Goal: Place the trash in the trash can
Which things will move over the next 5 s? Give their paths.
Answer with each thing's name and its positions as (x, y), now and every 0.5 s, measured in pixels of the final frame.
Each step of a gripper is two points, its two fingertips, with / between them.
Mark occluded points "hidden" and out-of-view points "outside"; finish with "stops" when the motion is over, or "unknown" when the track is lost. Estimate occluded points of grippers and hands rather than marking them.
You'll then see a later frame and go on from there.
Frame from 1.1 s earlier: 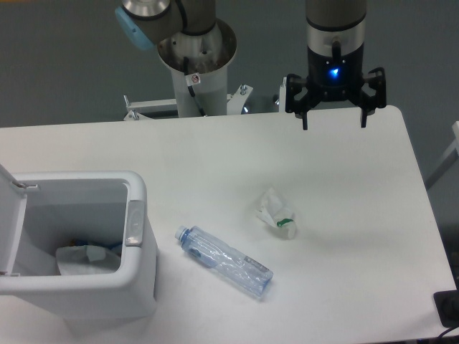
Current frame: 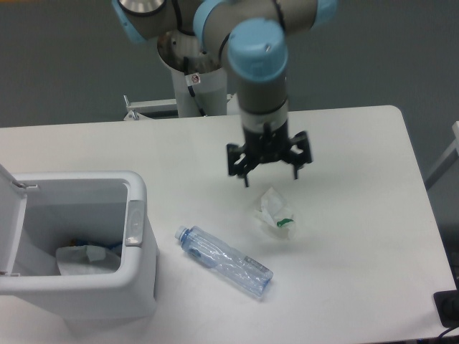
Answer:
crumpled white plastic wrapper: (277, 214) (277, 214) (277, 214) (278, 218) (278, 222) (280, 226) (255, 222) (177, 214) (77, 224) (109, 261) (112, 261)
gripper: (295, 176)/(250, 182) (268, 204)/(229, 217) (273, 208)/(237, 220) (278, 209)/(244, 222) (267, 215)/(262, 217) (267, 209)/(267, 210) (258, 216)/(254, 217) (151, 180)/(144, 179) (67, 202)/(61, 200) (90, 197)/(27, 177) (219, 211)/(170, 217)

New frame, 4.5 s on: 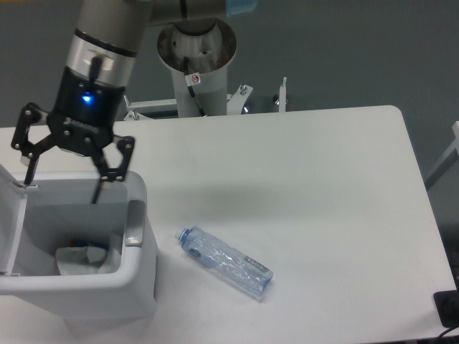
clear plastic bottle: (225, 261) (225, 261) (225, 261) (225, 261) (225, 261) (225, 261) (226, 260) (230, 251) (236, 254) (257, 256) (230, 236)
gripper: (90, 197)/(27, 177) (219, 211)/(170, 217) (270, 252)/(236, 275) (283, 258)/(253, 284) (280, 265)/(252, 291) (275, 269)/(248, 295) (268, 273)/(247, 293) (266, 275)/(247, 291) (271, 277)/(251, 295) (309, 282)/(286, 301) (295, 260)/(260, 266)

